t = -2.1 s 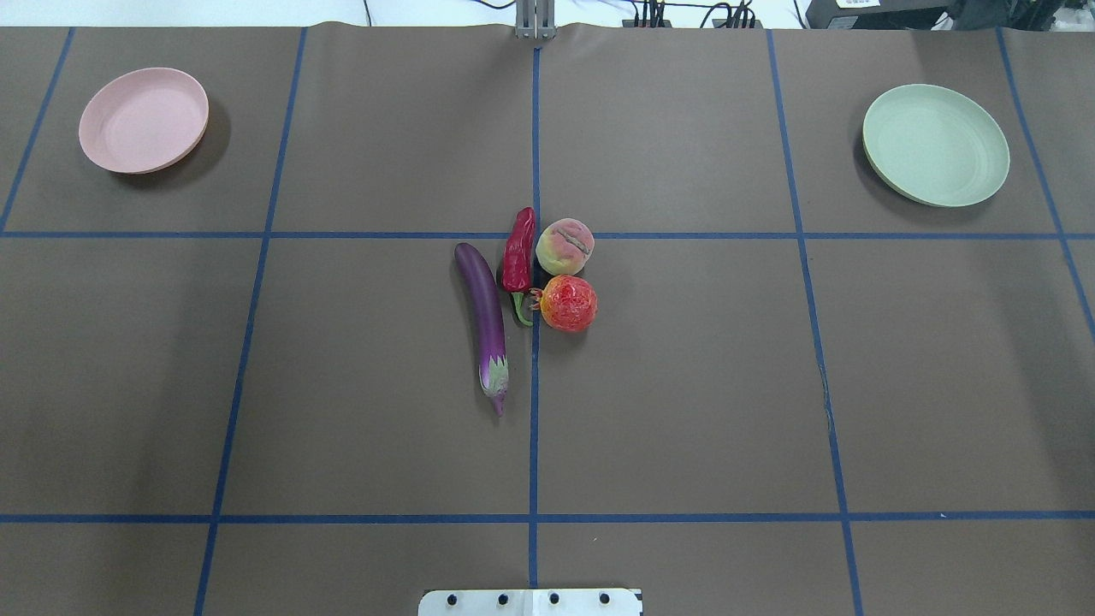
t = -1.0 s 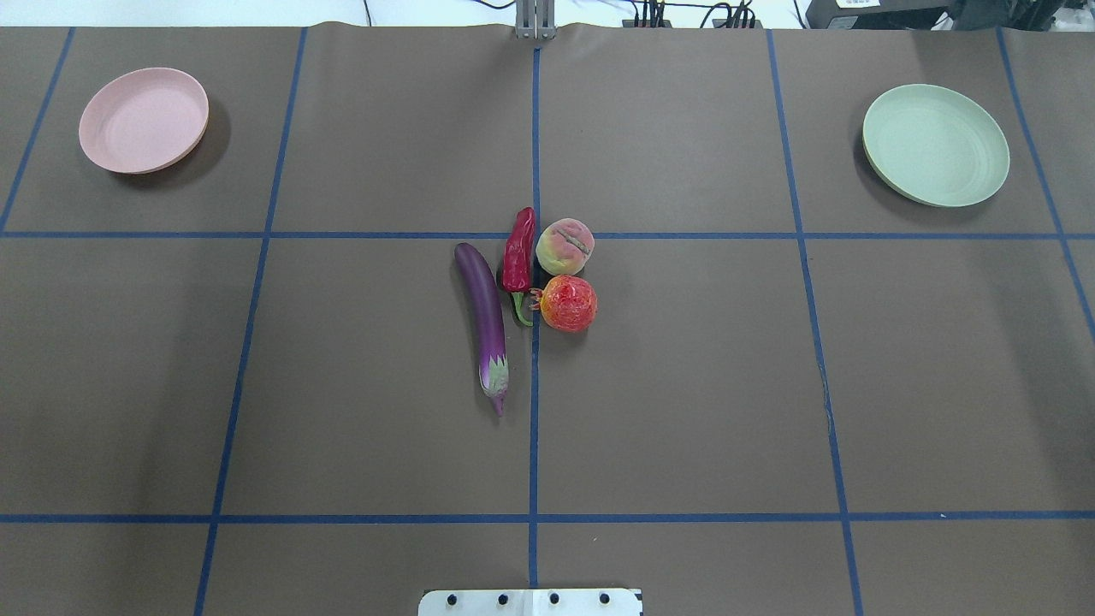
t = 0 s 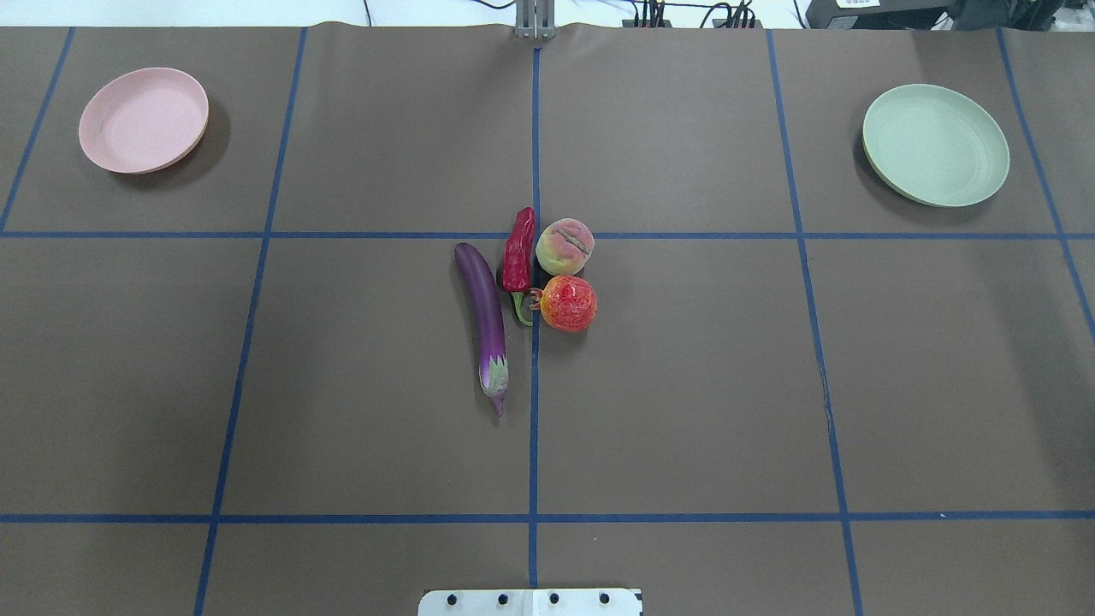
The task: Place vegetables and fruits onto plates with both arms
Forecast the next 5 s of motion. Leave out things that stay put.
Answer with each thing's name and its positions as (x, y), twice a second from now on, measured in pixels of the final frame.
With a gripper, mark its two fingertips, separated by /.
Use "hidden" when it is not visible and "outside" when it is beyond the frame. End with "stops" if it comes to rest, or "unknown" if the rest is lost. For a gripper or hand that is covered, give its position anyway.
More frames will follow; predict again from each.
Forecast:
purple eggplant: (486, 322) (486, 322) (486, 322) (486, 322) (486, 322) (486, 322) (486, 322) (487, 321) (475, 304) (444, 265) (372, 202)
robot's left gripper: outside outside (21, 163)/(93, 179) (236, 215)/(309, 216) (363, 262)/(436, 258) (427, 304)/(494, 300) (454, 323)/(517, 320) (470, 338)/(520, 336) (482, 329)/(505, 327) (441, 283)/(465, 280) (376, 229)/(401, 227)
robot's right gripper: outside outside outside outside outside outside outside (1027, 141)/(1090, 149) (948, 123)/(1012, 135) (834, 122)/(901, 138) (709, 166)/(778, 180)

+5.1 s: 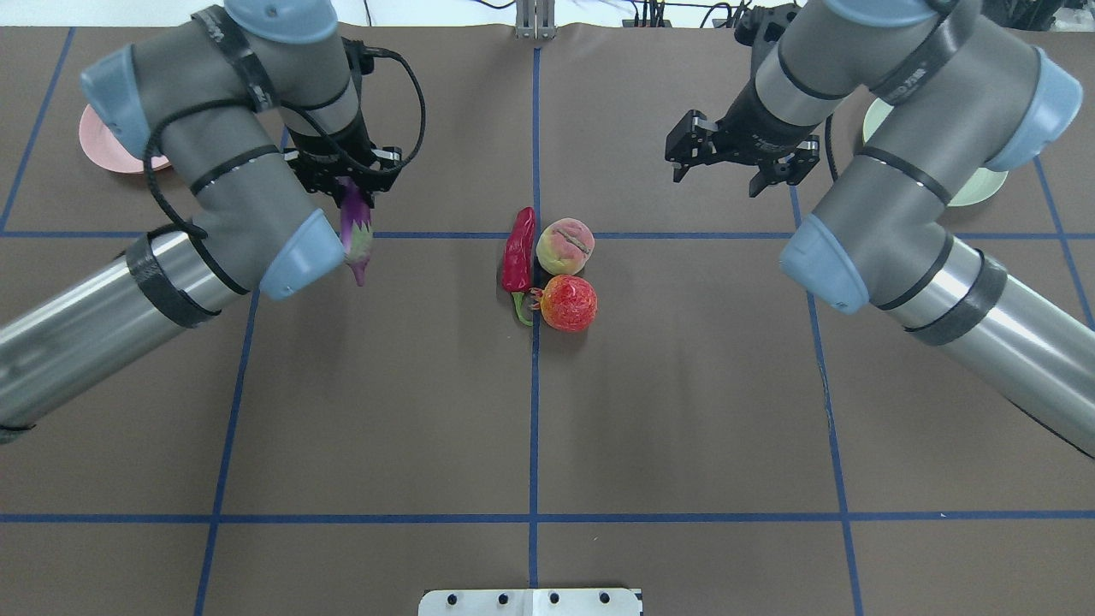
purple eggplant: (351, 183) (254, 138) (197, 111) (179, 100) (169, 93) (163, 87) (158, 82) (151, 76) (128, 67) (99, 68) (89, 83)
red pomegranate: (568, 303) (568, 303) (568, 303) (568, 303) (568, 303) (570, 303) (572, 303) (571, 301) (559, 290) (564, 241) (602, 156)
robot's left gripper: (350, 211)/(375, 210) (251, 157)/(277, 159) (191, 129)/(217, 132) (174, 120)/(201, 124) (165, 114)/(192, 118) (158, 110)/(185, 115) (153, 105)/(180, 109) (146, 98)/(173, 103) (121, 83)/(149, 88) (90, 92)/(116, 99) (70, 104)/(95, 114)
robot's right gripper: (683, 175)/(752, 189) (608, 192)/(675, 201) (557, 232)/(624, 237) (540, 272)/(605, 274) (538, 291)/(601, 292) (540, 294)/(603, 295) (544, 297)/(606, 297) (544, 298)/(604, 299) (536, 290)/(586, 293) (533, 236)/(590, 246) (569, 138)/(632, 156)

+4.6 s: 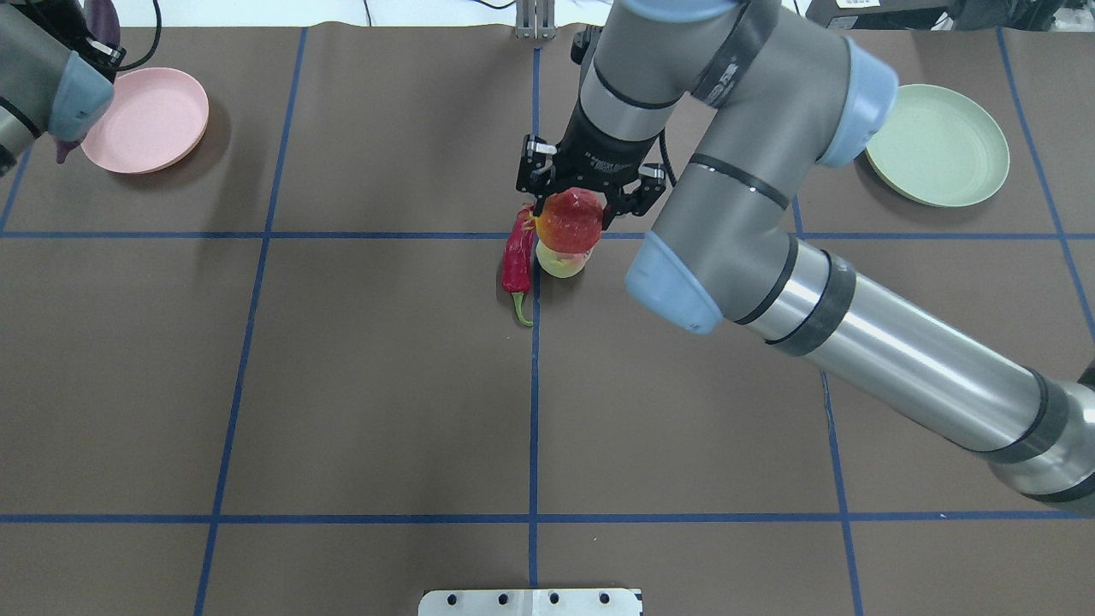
purple eggplant: (91, 68) (88, 88) (92, 108) (106, 125) (121, 136) stops
red pomegranate: (570, 221) (613, 132) (658, 72) (697, 38) (751, 16) (825, 6) (899, 31) (907, 83) (914, 135) (913, 150) (912, 152)
robot's left gripper: (82, 95)/(108, 103) (73, 110)/(98, 120) (92, 136)/(115, 147) (84, 142)/(109, 154) (56, 116)/(119, 147) (59, 68)/(126, 101) (132, 46)/(201, 71) (202, 63)/(270, 81) (216, 61)/(284, 78) (228, 63)/(297, 79) (300, 94)/(368, 106)
robot's right gripper: (540, 212)/(599, 223) (581, 115)/(644, 134) (629, 53)/(692, 76) (666, 25)/(729, 46) outside/(774, 8) outside (883, 39)/(933, 25) (901, 112)/(946, 99) (892, 147)/(934, 135) (899, 144)/(951, 129) (913, 124)/(967, 111)

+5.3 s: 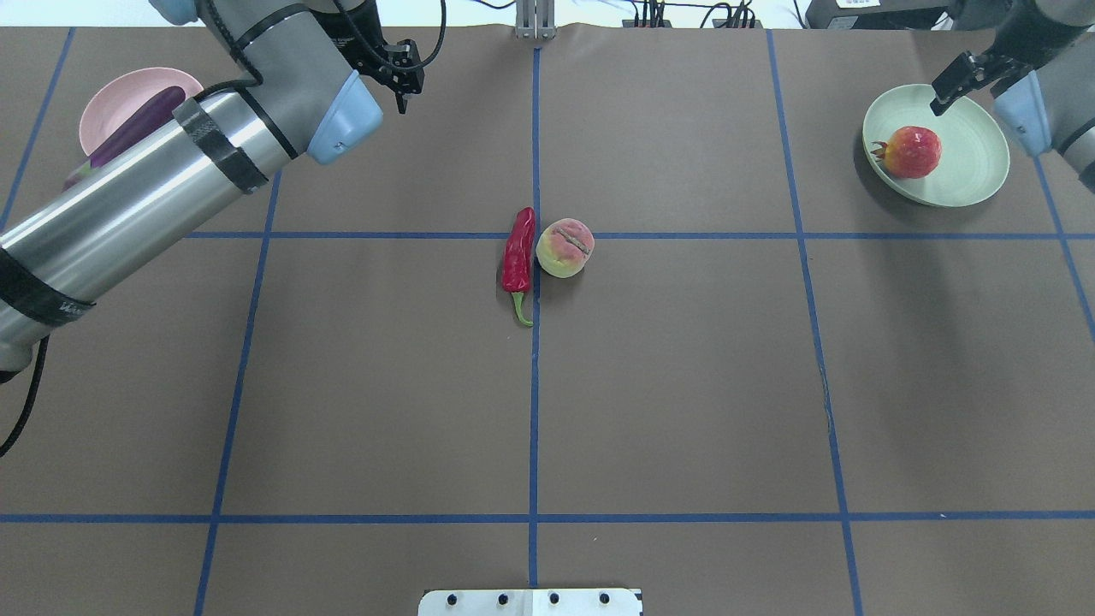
red chili pepper: (517, 262) (517, 262) (517, 262) (517, 262) (517, 262) (517, 262) (517, 262) (517, 261) (511, 249) (471, 179) (387, 113)
robot's left gripper: (335, 105)/(402, 114) (390, 142)/(453, 150) (432, 192)/(492, 200) (456, 241)/(512, 251) (471, 266)/(519, 275) (481, 285)/(529, 295) (483, 282)/(530, 292) (487, 277)/(533, 287) (501, 269)/(525, 272) (458, 199)/(482, 200) (375, 131)/(400, 132)
robot's right gripper: (939, 110)/(995, 95) (998, 93)/(1058, 76) (1001, 78)/(1064, 69) (986, 69)/(1051, 67) (964, 70)/(1031, 71) (944, 76)/(1012, 78) (940, 79)/(1008, 81) (939, 81)/(1007, 83) (935, 82)/(1003, 84) (875, 106)/(946, 110) (765, 162)/(839, 166)

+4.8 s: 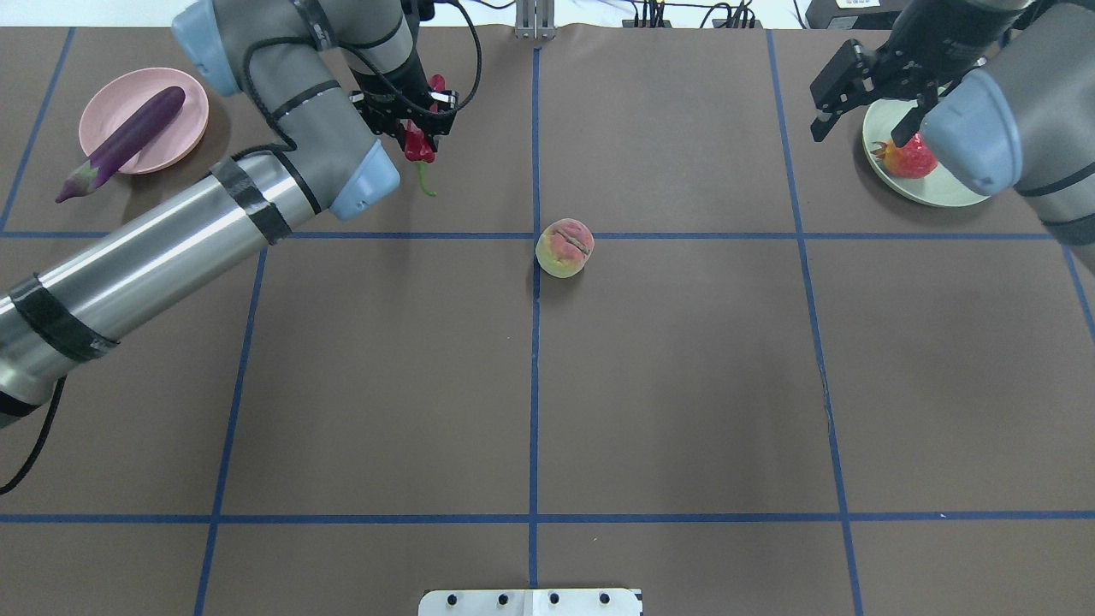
red chili pepper: (423, 130) (333, 87) (251, 73) (196, 72) (175, 70) (171, 70) (171, 72) (171, 73) (166, 87) (158, 119) (149, 139)
pink-green peach: (565, 246) (565, 246) (565, 246) (565, 246) (565, 246) (565, 246) (565, 246) (565, 246) (570, 209) (587, 154) (600, 119)
robot's left gripper: (409, 152)/(434, 153) (319, 108)/(345, 109) (238, 92)/(264, 95) (179, 90)/(205, 96) (157, 88)/(184, 95) (154, 88)/(181, 96) (154, 89)/(181, 96) (154, 89)/(181, 96) (149, 104)/(176, 111) (147, 146)/(173, 155) (126, 162)/(151, 174)
robot's right gripper: (813, 138)/(888, 142) (692, 193)/(763, 198) (615, 205)/(683, 212) (567, 203)/(631, 209) (546, 213)/(607, 216) (534, 228)/(595, 228) (536, 237)/(596, 234) (540, 241)/(593, 238) (545, 206)/(597, 206) (563, 141)/(619, 147) (576, 104)/(632, 112)

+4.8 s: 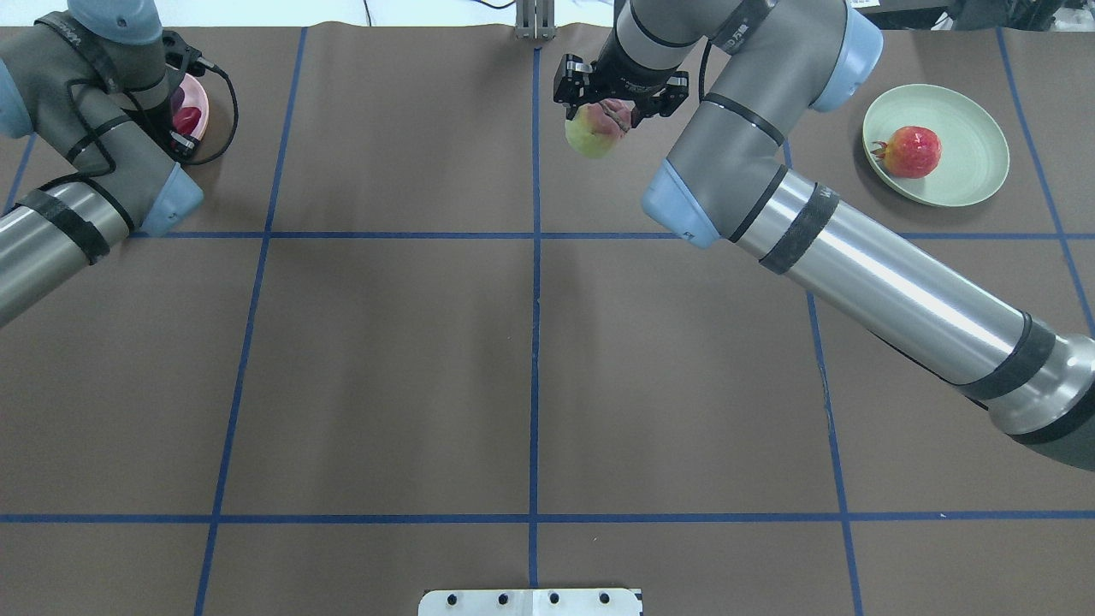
purple eggplant: (125, 139) (103, 129) hidden hidden hidden hidden hidden hidden hidden hidden hidden
red chili pepper: (159, 140) (134, 137) hidden hidden hidden hidden hidden hidden (144, 139) stops
pink-green peach: (597, 125) (605, 110) (691, 69) (775, 42) (850, 59) (925, 76) (987, 94) (984, 116) (981, 137) stops
robot's left gripper: (140, 163)/(165, 174) (108, 155)/(133, 168) (98, 135)/(151, 163) (125, 115)/(185, 144) (184, 101)/(245, 123) (195, 98)/(257, 119) (198, 97)/(260, 118) (202, 90)/(264, 112) (195, 75)/(258, 95) (144, 65)/(212, 85) outside/(65, 104)
robot's right gripper: (573, 114)/(629, 121) (580, 96)/(637, 104) (629, 62)/(687, 67) (769, 25)/(827, 13) (894, 49)/(946, 28) (951, 70)/(1001, 47) (960, 98)/(1009, 76) (950, 131)/(997, 111) (973, 112)/(1026, 94) (1043, 92)/outside outside

